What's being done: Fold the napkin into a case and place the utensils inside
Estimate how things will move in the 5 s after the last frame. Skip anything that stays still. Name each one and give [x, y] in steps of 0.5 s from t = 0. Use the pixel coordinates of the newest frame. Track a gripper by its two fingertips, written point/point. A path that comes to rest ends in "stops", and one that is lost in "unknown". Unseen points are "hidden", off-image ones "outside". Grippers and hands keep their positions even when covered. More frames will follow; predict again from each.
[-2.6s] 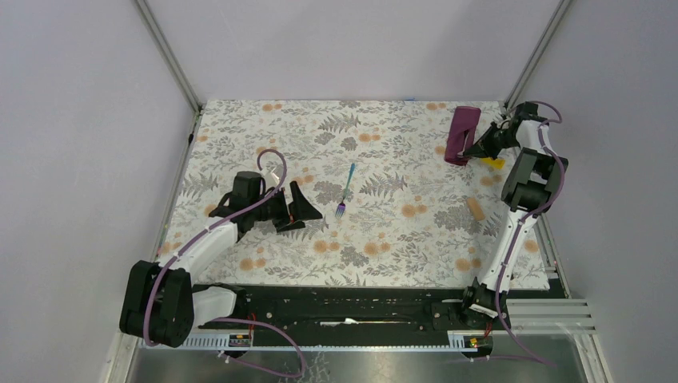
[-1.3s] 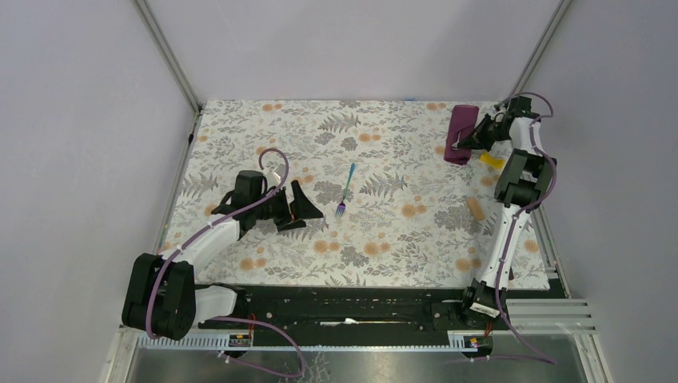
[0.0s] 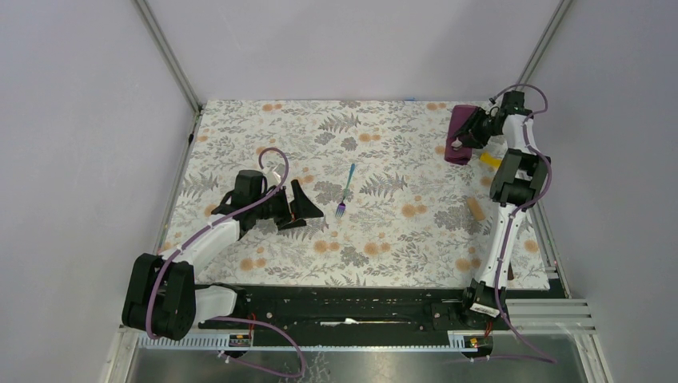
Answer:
iridescent fork: [345, 191] [345, 191] [345, 191] [345, 191] [344, 190] [354, 179] [414, 167] [463, 162] [469, 156] [470, 149] [469, 145]
robot's right gripper: [452, 136]/[460, 144] [459, 135]/[474, 144] [351, 205]/[361, 214] [338, 208]/[340, 213] [338, 209]/[340, 214] [338, 209]/[338, 209] [422, 170]/[422, 170] [463, 192]/[463, 192] [472, 172]/[472, 172] [472, 168]/[472, 168] [470, 164]/[470, 164]

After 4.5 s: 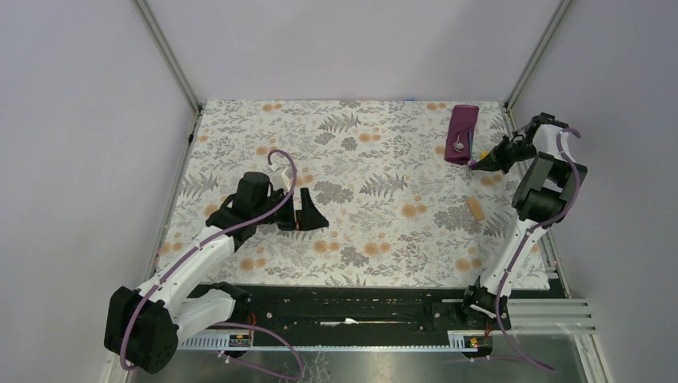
iridescent fork: [470, 149] [469, 145] [469, 142] [469, 139] [469, 137] stops
robot's right gripper: [472, 168]/[472, 168] [470, 165]/[470, 165] [468, 160]/[468, 160] [465, 156]/[465, 156] [464, 156]/[464, 156] [466, 148]/[466, 148] [464, 152]/[464, 152] [465, 150]/[465, 150] stops

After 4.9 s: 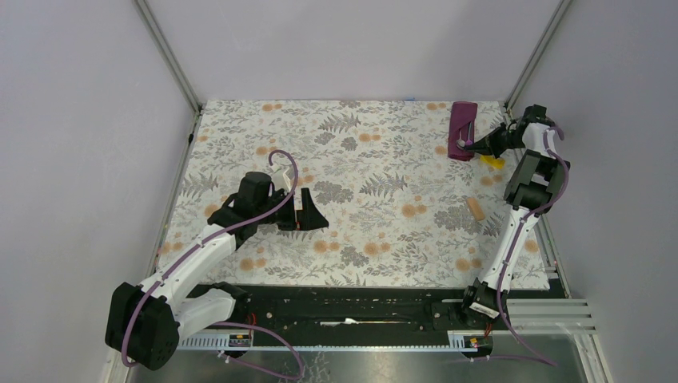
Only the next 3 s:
robot's left gripper: [308, 223]/[328, 223] [308, 223]/[328, 223] [308, 223]/[328, 223] [308, 223]/[328, 223] [309, 222]/[329, 223] [284, 174]/[305, 181] [202, 145]/[231, 151]
robot's right gripper: [468, 148]/[468, 149] [469, 144]/[470, 147] [471, 144]/[475, 152] [474, 145]/[476, 149] [450, 137]/[463, 145] [484, 152]/[518, 152] [509, 193]/[549, 195]

